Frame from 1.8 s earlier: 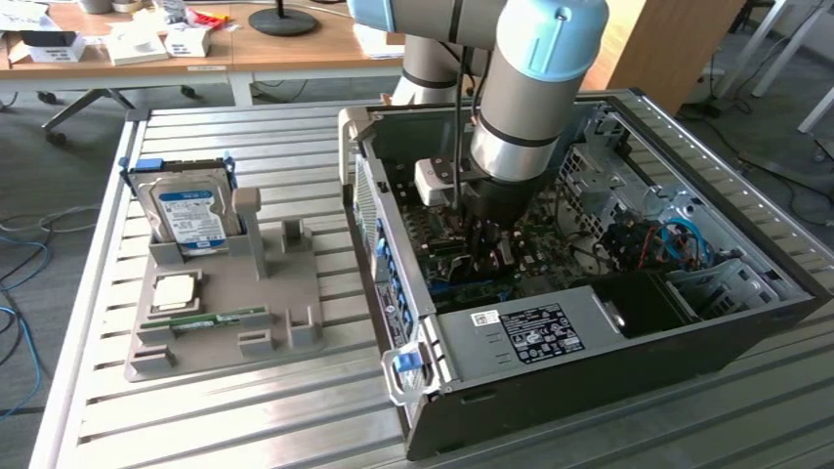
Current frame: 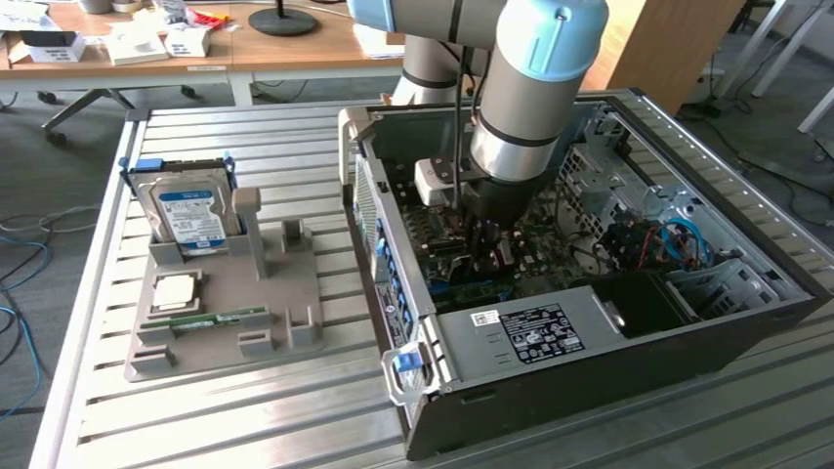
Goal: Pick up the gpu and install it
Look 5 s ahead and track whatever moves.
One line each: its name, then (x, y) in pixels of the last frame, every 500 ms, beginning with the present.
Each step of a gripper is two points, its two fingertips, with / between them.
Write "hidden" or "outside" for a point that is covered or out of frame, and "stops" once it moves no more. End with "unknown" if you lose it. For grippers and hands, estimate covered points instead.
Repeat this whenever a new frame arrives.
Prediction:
gripper: (470, 265)/(475, 275) (470, 265)/(475, 275) (470, 265)/(475, 275) (469, 262)/(476, 278) (468, 259)/(477, 280) (468, 259)/(477, 279) (469, 256)/(478, 276) (470, 251)/(479, 271) (471, 245)/(481, 266) (473, 238)/(483, 259) (476, 229)/(485, 250)

